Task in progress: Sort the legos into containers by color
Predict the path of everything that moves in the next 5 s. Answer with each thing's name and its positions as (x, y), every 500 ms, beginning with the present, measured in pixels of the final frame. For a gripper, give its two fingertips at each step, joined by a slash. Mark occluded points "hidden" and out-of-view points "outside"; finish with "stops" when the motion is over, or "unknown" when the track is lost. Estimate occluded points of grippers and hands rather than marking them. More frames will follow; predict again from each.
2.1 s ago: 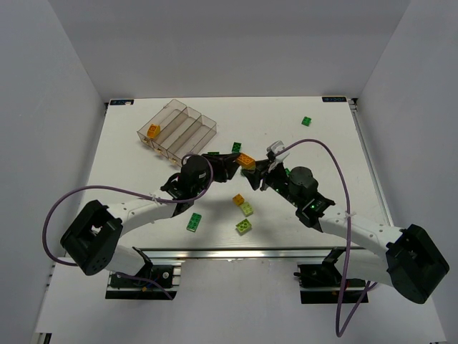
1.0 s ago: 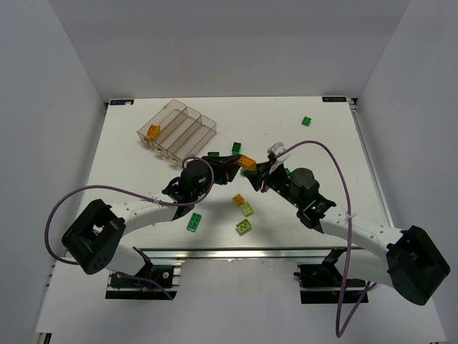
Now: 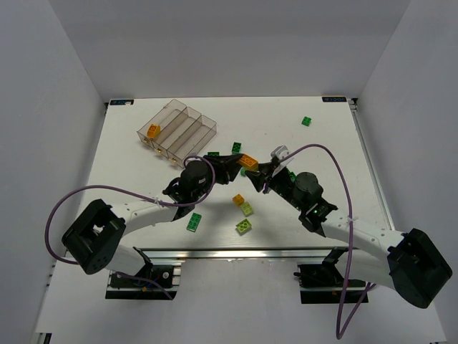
long orange brick: (249, 162) (249, 158) (248, 152) (243, 143) (202, 129) (172, 115) hidden hidden hidden hidden hidden
small lime brick: (252, 168) (253, 165) (252, 165) (250, 169) (248, 184) stops
robot's left gripper: (243, 160)/(241, 154) (244, 157)/(243, 151) (245, 149)/(243, 143) (238, 141)/(236, 135) (190, 126)/(191, 120) (163, 112)/(168, 109) (157, 112)/(163, 112) (160, 109)/(165, 110) (158, 102)/(167, 104) (158, 106)/(167, 107) (174, 124)/(185, 122)
robot's right gripper: (246, 171)/(252, 165) (247, 167)/(254, 161) (246, 167)/(252, 161) (245, 173)/(252, 166) (245, 188)/(249, 180) (247, 189)/(250, 180) (248, 189)/(251, 181) (246, 187)/(249, 179) (246, 187)/(249, 178) (246, 188)/(249, 179) (242, 187)/(244, 177)

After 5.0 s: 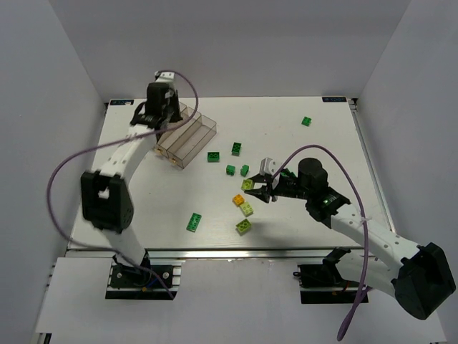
small lime brick: (248, 185) hidden hidden hidden hidden hidden (166, 147) stops
robot's left gripper: (175, 111)/(179, 111) (164, 144)/(177, 140) (138, 156)/(152, 148) (132, 163)/(145, 154) (134, 168)/(147, 159) (137, 169)/(149, 160) (159, 165)/(159, 165) (190, 189)/(205, 183) (223, 198)/(240, 190) (231, 206)/(246, 195) (237, 198)/(244, 193)
robot's right gripper: (244, 189)/(246, 180) (216, 154)/(219, 147) (182, 141)/(186, 136) (170, 133)/(175, 128) (167, 138)/(172, 133) (162, 141)/(172, 131) (176, 124)/(184, 109) (258, 146)/(268, 129) (286, 165)/(298, 154) (287, 167)/(300, 157) (288, 169)/(300, 159)

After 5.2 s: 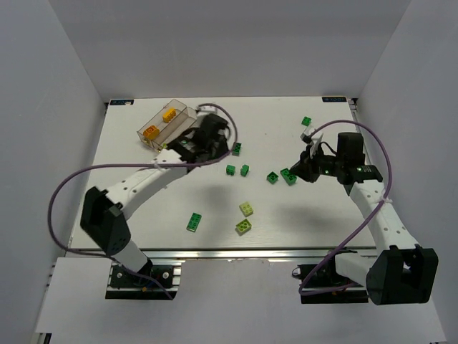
robot's left gripper: (216, 149)/(225, 147) (170, 126)/(178, 125) (157, 117)/(165, 116) (154, 118)/(161, 117) (147, 122)/(162, 118) (152, 136)/(156, 134) (158, 180)/(169, 172) (156, 181)/(166, 173) (156, 184)/(165, 175) (157, 182)/(166, 172) (156, 178)/(165, 169)
robot's right gripper: (290, 170)/(291, 168) (285, 177)/(285, 177) (282, 179)/(282, 179) (279, 183)/(280, 183) (277, 189)/(278, 184) (273, 221)/(269, 198) (260, 225)/(255, 211) (242, 212)/(253, 199) (241, 211)/(254, 204) (241, 213)/(254, 207) (241, 210)/(250, 206)

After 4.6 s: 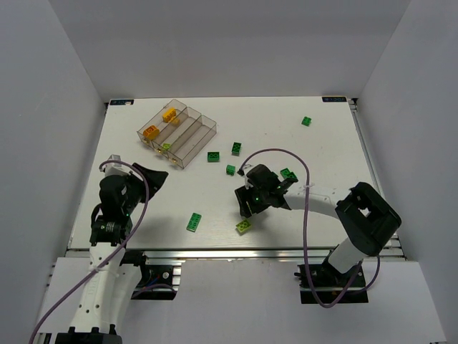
pale lime brick: hidden hidden (225, 188) (206, 170) (184, 149) (178, 142) (172, 135) hidden (173, 135) stops
robot's left gripper: (157, 182)/(166, 172) (156, 178)/(165, 169) (155, 178)/(165, 169) (148, 174)/(159, 165) (144, 176)/(156, 168) (142, 180)/(154, 171) (142, 183)/(153, 175) (148, 183)/(155, 178) (159, 184)/(169, 176) (184, 193)/(197, 186) (235, 208)/(253, 215)
robot's right gripper: (241, 213)/(254, 207) (241, 210)/(250, 206) (238, 206)/(244, 202) (204, 174)/(207, 167) (174, 142)/(178, 135) (169, 131)/(174, 125) (169, 135)/(174, 129) (164, 137)/(173, 127) (187, 122)/(196, 106) (260, 151)/(266, 136) (291, 154)/(296, 146)

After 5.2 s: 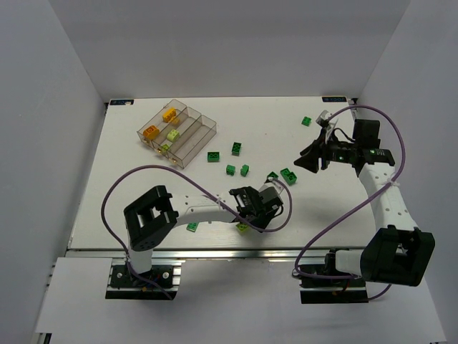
large lime brick: (243, 226) (243, 226) (242, 225) hidden hidden (172, 135) (169, 134) (168, 141) stops
robot's left gripper: (244, 211)/(260, 223) (240, 215)/(254, 226) (240, 220)/(248, 227) (234, 207)/(242, 211) (187, 142)/(195, 140) (169, 128)/(177, 126) (162, 131)/(172, 128) (164, 130)/(168, 128) (154, 161)/(171, 154) (162, 175)/(177, 167) (165, 175)/(180, 167)
robot's right gripper: (294, 161)/(300, 153) (294, 163)/(300, 154) (294, 163)/(300, 154) (297, 162)/(300, 158) (292, 171)/(293, 169) (276, 186)/(278, 181) (276, 187)/(279, 180) (278, 181)/(283, 174) (284, 171)/(295, 165) (288, 180)/(298, 174) (289, 180)/(295, 177)

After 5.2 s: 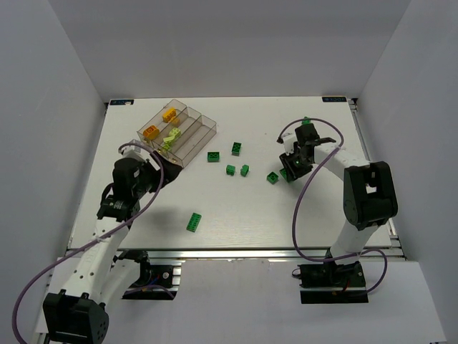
long green lego plate: (287, 175) (273, 177) (254, 184) (251, 188) (247, 186) (235, 180) hidden (187, 141) (190, 143) stops
small green brick: (290, 176) (277, 178) (260, 185) (256, 188) (257, 188) (258, 187) (259, 187) (259, 188) (251, 178) (220, 158) (195, 149)
robot's left gripper: (166, 176)/(181, 167) (200, 181)/(209, 174) (232, 182)/(239, 178) (242, 186)/(249, 183) (248, 188)/(250, 187) (212, 158)/(215, 157) (184, 131)/(187, 130) (177, 134)/(191, 133) (175, 148)/(179, 147) (167, 189)/(180, 183) (164, 197)/(177, 190)
robot's right gripper: (289, 180)/(295, 177) (278, 168)/(283, 162) (262, 190)/(263, 182) (257, 194)/(258, 185) (258, 193)/(259, 185) (260, 193)/(261, 185) (260, 193)/(262, 185) (261, 193)/(262, 185) (255, 184)/(257, 176) (207, 158)/(211, 152) (185, 145)/(190, 139)

